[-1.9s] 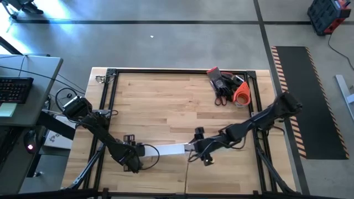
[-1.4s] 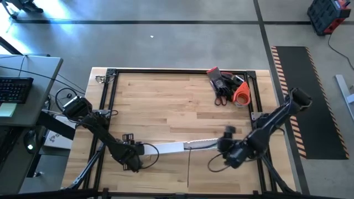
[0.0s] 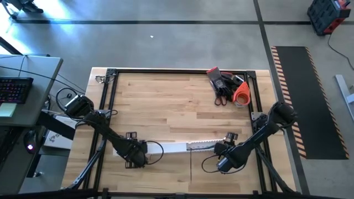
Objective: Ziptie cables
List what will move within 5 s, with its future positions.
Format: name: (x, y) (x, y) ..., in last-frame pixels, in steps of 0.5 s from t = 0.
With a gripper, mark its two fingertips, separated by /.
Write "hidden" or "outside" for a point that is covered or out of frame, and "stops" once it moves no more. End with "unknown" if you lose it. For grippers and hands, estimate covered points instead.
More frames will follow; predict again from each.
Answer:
black zip tie: (191, 163) (189, 161) (189, 161) (191, 161) (191, 161) (192, 156) (193, 159) (192, 163) stops
robot's left gripper: (137, 146)/(137, 153) (130, 142)/(131, 150) (132, 144)/(133, 152) (134, 145)/(134, 153) (135, 145)/(135, 153) (139, 146)/(138, 153) (138, 146)/(138, 154) (138, 146)/(137, 154) (137, 146)/(137, 154) (140, 148)/(140, 156) (142, 144)/(142, 151)
robot's right gripper: (222, 146)/(222, 145) (226, 146)/(227, 143) (204, 162)/(204, 148) (190, 153)/(191, 139) (189, 150)/(189, 139) (190, 149)/(189, 143) (192, 155)/(190, 144) (199, 152)/(198, 140) (235, 155)/(238, 144) (225, 154)/(225, 153) (224, 151)/(224, 151)

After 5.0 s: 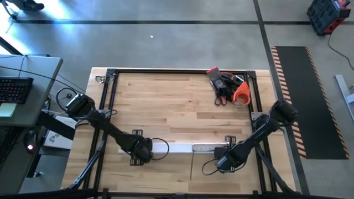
black zip tie: (192, 164) (189, 159) (189, 160) (191, 159) (191, 160) (191, 156) (190, 155) (188, 158) stops
dark cable bundle: (213, 149) (208, 146) (208, 145) (208, 145) (209, 145) (209, 146) (209, 143) (210, 141) (208, 143) stops
robot's left gripper: (142, 144)/(142, 151) (136, 144)/(136, 151) (136, 144)/(136, 152) (137, 145)/(137, 153) (137, 145)/(137, 153) (138, 144)/(138, 152) (138, 144)/(138, 152) (139, 144)/(138, 152) (136, 145)/(136, 153) stops
robot's right gripper: (224, 151)/(224, 151) (227, 153)/(227, 150) (202, 162)/(202, 148) (191, 153)/(190, 140) (190, 151)/(190, 139) (189, 151)/(189, 145) (190, 153)/(189, 142) (193, 151)/(192, 139) (189, 151)/(189, 140) (186, 153)/(186, 141) (185, 150)/(185, 139)

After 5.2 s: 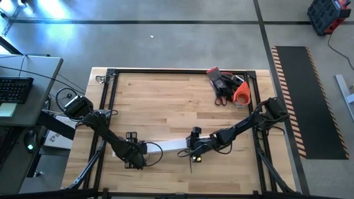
dark cable bundle: (206, 142) (206, 142) (206, 143) (207, 145) (207, 147) stops
robot's right gripper: (185, 150)/(185, 139) (185, 152)/(185, 140) (186, 149)/(186, 135) (205, 145)/(208, 132) (229, 154)/(232, 149) (221, 148)/(221, 148) (222, 148)/(222, 148) (208, 162)/(211, 154) (188, 157)/(188, 143) (186, 153)/(186, 144) (186, 153)/(186, 147)

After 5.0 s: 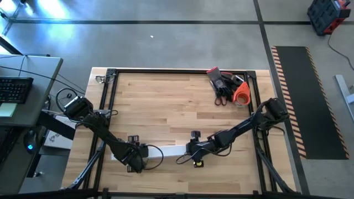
white slotted cable duct: (165, 151) (166, 151) (166, 150) (166, 151) (166, 151) (161, 150) (156, 153) (163, 153) (165, 154) (166, 154) (170, 156)
black zip tie: (191, 154) (190, 154) (188, 155) (186, 156) (187, 156) (182, 156) (177, 161) (183, 164) (186, 167) (187, 167) (191, 167)
dark cable bundle: (206, 149) (207, 148) (206, 148) (206, 149) (206, 148) (201, 147) (197, 150) (203, 151) (205, 153) (206, 153) (210, 155)
robot's left gripper: (139, 150)/(139, 157) (139, 148)/(139, 155) (138, 148)/(138, 155) (138, 148)/(138, 156) (143, 150)/(143, 158) (135, 151)/(135, 159) (127, 153)/(127, 161) (136, 153)/(136, 160) (137, 153)/(137, 161) (138, 153)/(138, 161) (143, 154)/(143, 162)
robot's right gripper: (186, 153)/(186, 147) (189, 153)/(188, 145) (201, 154)/(200, 142) (232, 155)/(235, 149) (216, 149)/(216, 149) (220, 148)/(220, 148) (222, 148)/(222, 148) (224, 145)/(224, 145) (195, 161)/(195, 150) (189, 159)/(188, 147) (189, 158)/(188, 151)

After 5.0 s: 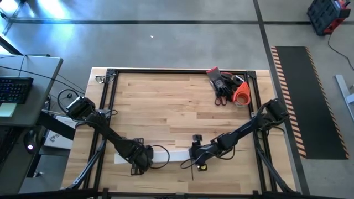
white slotted cable duct: (170, 156) (172, 154) (171, 151) (174, 151) (176, 154) (173, 153) (171, 153) (171, 152) (172, 151) (174, 151) (178, 149)
black zip tie: (191, 167) (193, 163) (194, 165) (198, 166) (199, 166) (197, 165) (197, 165) (197, 165) (198, 165) (200, 165) (203, 164)
dark cable bundle: (210, 155) (212, 153) (211, 149) (213, 148) (215, 150) (213, 149) (211, 148) (211, 148) (212, 147) (214, 149) (218, 151)
robot's left gripper: (143, 154)/(143, 162) (146, 151)/(145, 159) (142, 149)/(142, 157) (144, 150)/(144, 158) (149, 153)/(149, 160) (147, 150)/(147, 158) (138, 152)/(138, 160) (142, 153)/(142, 160) (141, 150)/(141, 158) (146, 149)/(146, 157) (149, 143)/(149, 152)
robot's right gripper: (189, 158)/(188, 151) (191, 158)/(189, 149) (200, 159)/(197, 148) (202, 158)/(201, 147) (200, 156)/(200, 156) (199, 155)/(199, 155) (200, 155)/(200, 155) (199, 155)/(199, 155) (202, 157)/(201, 150) (202, 159)/(203, 150) (206, 161)/(208, 153)

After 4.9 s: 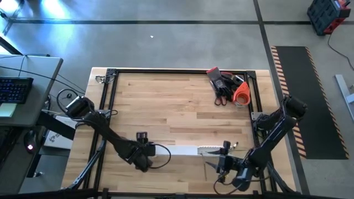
white slotted cable duct: (178, 150) (178, 142) (178, 135) (177, 133) (178, 137) (178, 137) (191, 133) (191, 132) stops
black zip tie: (204, 166) (200, 156) (196, 149) (188, 151) (176, 158) (176, 158) (172, 145) (172, 141) (173, 137) (171, 134) (161, 133)
dark cable bundle: (218, 151) (216, 149) (213, 149) (207, 156) (200, 167) (200, 167) (178, 169) (174, 167) (171, 165) (168, 164) (167, 164)
robot's left gripper: (148, 145)/(148, 154) (149, 133)/(150, 142) (155, 124)/(156, 133) (155, 114)/(157, 125) (154, 129)/(160, 139) (152, 138)/(159, 146) (177, 116)/(183, 125) (167, 129)/(173, 141) (179, 146)/(184, 158) (180, 138)/(186, 148) (173, 138)/(180, 147)
robot's right gripper: (206, 161)/(207, 153) (221, 138)/(225, 133) (221, 148)/(223, 144) (213, 154)/(215, 150) (207, 169)/(207, 164) (210, 155)/(212, 150) (190, 171)/(191, 166) (178, 161)/(178, 156) (194, 163)/(194, 157) (197, 165)/(198, 159) (197, 166)/(198, 160)

